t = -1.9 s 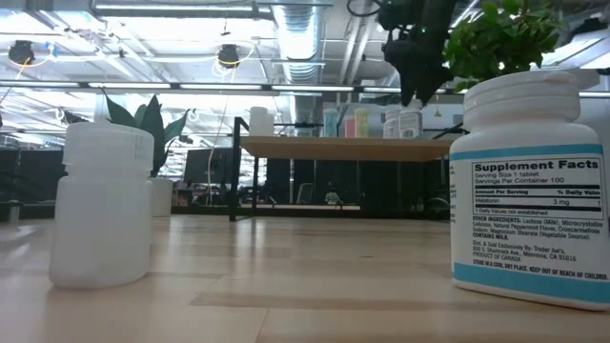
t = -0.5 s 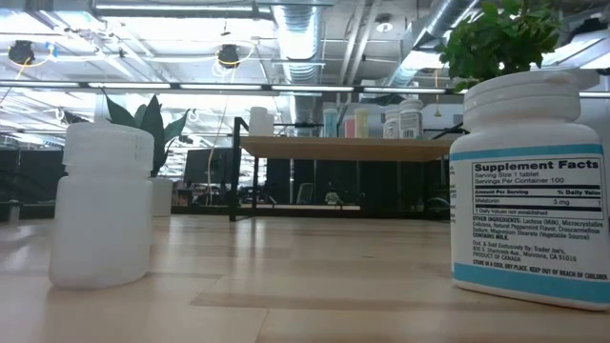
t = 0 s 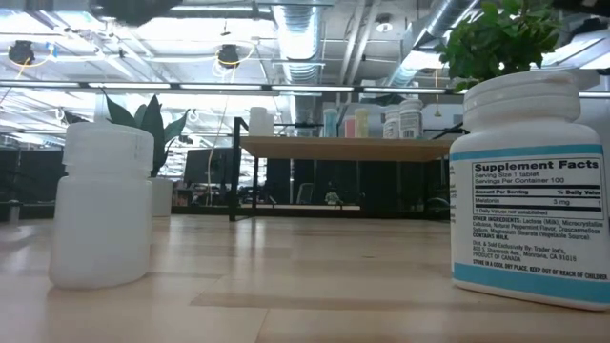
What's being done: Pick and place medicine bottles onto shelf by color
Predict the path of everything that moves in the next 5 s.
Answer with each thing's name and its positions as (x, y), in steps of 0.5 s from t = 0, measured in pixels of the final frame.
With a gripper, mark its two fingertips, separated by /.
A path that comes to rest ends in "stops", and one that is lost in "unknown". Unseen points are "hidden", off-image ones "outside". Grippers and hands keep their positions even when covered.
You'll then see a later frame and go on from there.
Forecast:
translucent white plastic bottle: (103, 205) (103, 205) (103, 205) (161, 142) (255, 60) (272, 91) (284, 111) (288, 117) (291, 122) stops
robot's left gripper: (121, 10)/outside (129, 109)/outside (167, 179)/(58, 172) (146, 163)/(107, 152) (284, 42)/(281, 30) (280, 91)/(283, 87) (286, 106)/(289, 102) (285, 117)/(289, 113) (289, 114)/(294, 109) (291, 68)/(296, 60) (306, 78)/(304, 78)
robot's right gripper: outside outside outside outside outside outside/(606, 32) outside/(572, 45) outside/(573, 45) outside/(574, 45) outside/(571, 41) outside/(568, 43)

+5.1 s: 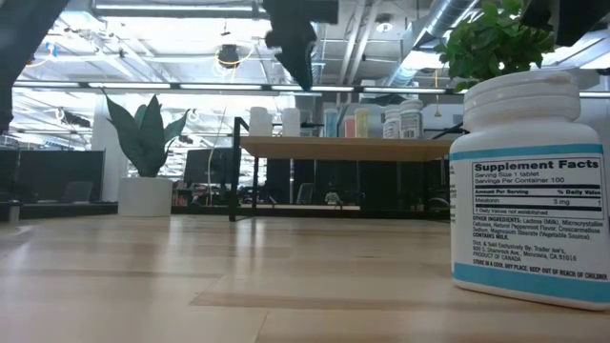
translucent white plastic bottle: (291, 122) (283, 122) (275, 123) stops
robot's left gripper: (309, 87)/(306, 89) (306, 118)/(305, 120) (291, 120)/(289, 122) (304, 67)/(304, 65) (286, 15)/(282, 8) outside outside stops
robot's right gripper: outside/(568, 43) outside/(567, 43) outside/(568, 43) outside/(601, 50) outside outside/(594, 53) outside/(530, 62) (475, 6)/(492, 82) (469, 15)/(480, 87) (460, 35)/(470, 98) (491, 32)/(493, 101)

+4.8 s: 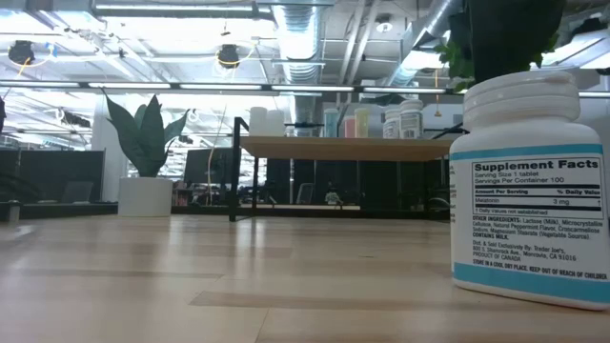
white melatonin bottle with blue stripes: (530, 191) (545, 189) (559, 188) (536, 155) (455, 76) (418, 69) (411, 108) (406, 117) (400, 119) stops
robot's right gripper: (486, 37)/(491, 103) (500, 85)/(497, 141) (529, 146)/(531, 187) (522, 142)/(527, 173) (430, 23)/(441, 44) (398, 71)/(411, 76) (398, 111)/(410, 113) (389, 114)/(403, 117) (385, 114)/(401, 117) (377, 100)/(393, 105) (369, 70)/(383, 77)

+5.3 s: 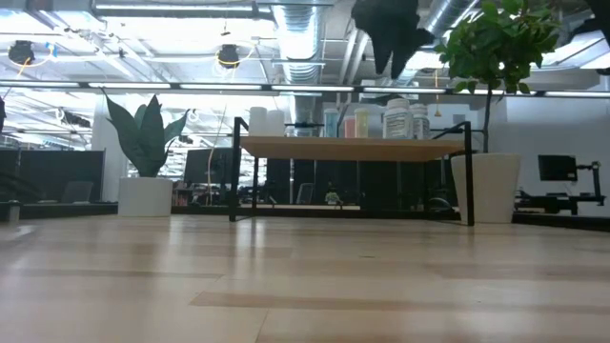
robot's left gripper: outside outside outside outside outside outside outside (137, 26)/(132, 20) (140, 34)/(140, 34) (151, 67)/(151, 67) (159, 80)/(159, 80)
robot's right gripper: (380, 73)/(395, 78) (388, 95)/(398, 96) (399, 101)/(407, 102) (402, 77)/(409, 80) outside outside outside outside outside/(426, 12) (430, 7)/(424, 25) (472, 46)/(463, 59)

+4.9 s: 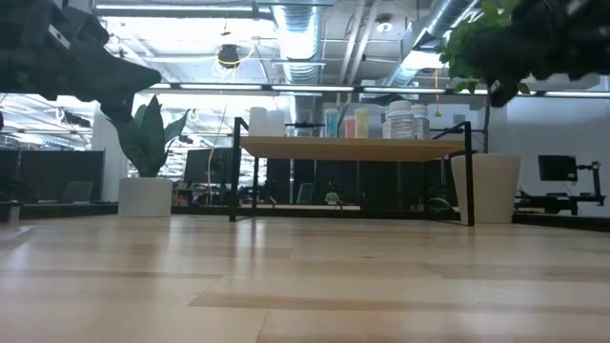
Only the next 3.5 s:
robot's right gripper: (467, 36)/(457, 51) (493, 79)/(482, 91) (501, 80)/(488, 91) stops

